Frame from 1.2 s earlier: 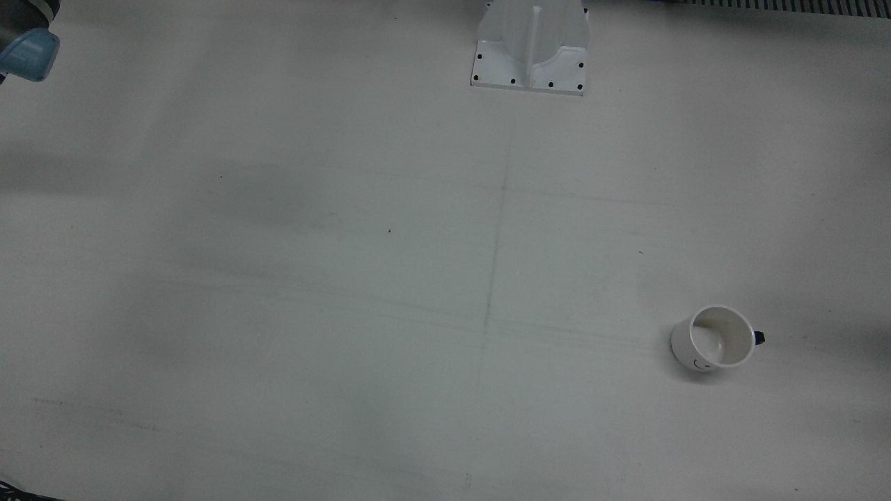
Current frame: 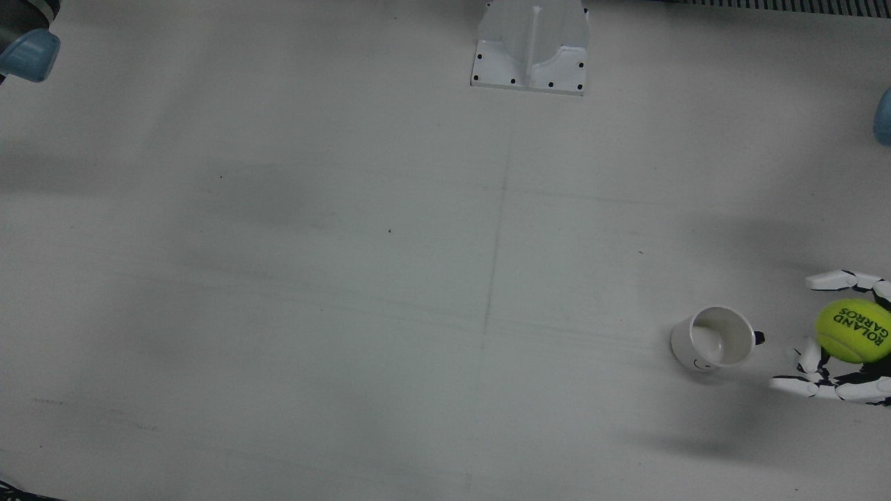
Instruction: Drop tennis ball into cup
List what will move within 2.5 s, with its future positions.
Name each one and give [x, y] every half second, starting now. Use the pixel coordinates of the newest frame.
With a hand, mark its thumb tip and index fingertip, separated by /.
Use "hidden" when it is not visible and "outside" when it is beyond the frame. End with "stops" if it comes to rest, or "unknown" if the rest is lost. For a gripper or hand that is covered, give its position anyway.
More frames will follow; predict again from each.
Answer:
yellow tennis ball: [855, 331] [823, 316] [786, 322] [752, 344] [730, 344] [708, 344]
white five-fingered robot hand: [807, 283]/[809, 340] [780, 270]/[780, 324] [763, 258]/[749, 347] [764, 253]/[732, 392] outside outside

